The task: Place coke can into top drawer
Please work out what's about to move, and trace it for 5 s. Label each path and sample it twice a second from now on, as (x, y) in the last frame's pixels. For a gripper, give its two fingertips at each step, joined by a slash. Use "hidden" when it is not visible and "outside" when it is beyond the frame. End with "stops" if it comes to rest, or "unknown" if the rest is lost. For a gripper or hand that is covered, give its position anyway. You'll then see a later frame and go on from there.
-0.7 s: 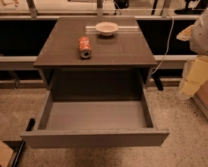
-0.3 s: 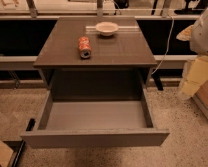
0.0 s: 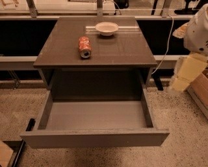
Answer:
robot gripper: (173, 93)/(171, 83) (146, 81)/(147, 72) (136, 74)/(138, 66) (120, 72)/(122, 65) (102, 66)/(104, 60) (88, 60)/(91, 54) (82, 58)/(86, 52) (74, 58)/(78, 52) (69, 58)/(73, 52) (66, 56)/(71, 50) (69, 54)/(75, 47)

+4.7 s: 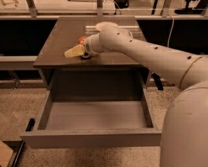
red coke can: (85, 47) (85, 46) (85, 44) (85, 45) (86, 53) (89, 73) (91, 93) (93, 107) (94, 104) (93, 103) (92, 104)
robot gripper: (66, 55)/(72, 48) (71, 53)/(76, 46) (76, 51)/(81, 43) (81, 52)/(85, 44) (84, 60)/(89, 51) (87, 80)/(91, 71) (90, 99)/(93, 90) (91, 114)/(94, 104) (92, 111)/(94, 102) (91, 110)/(93, 101) (88, 111)/(91, 100)

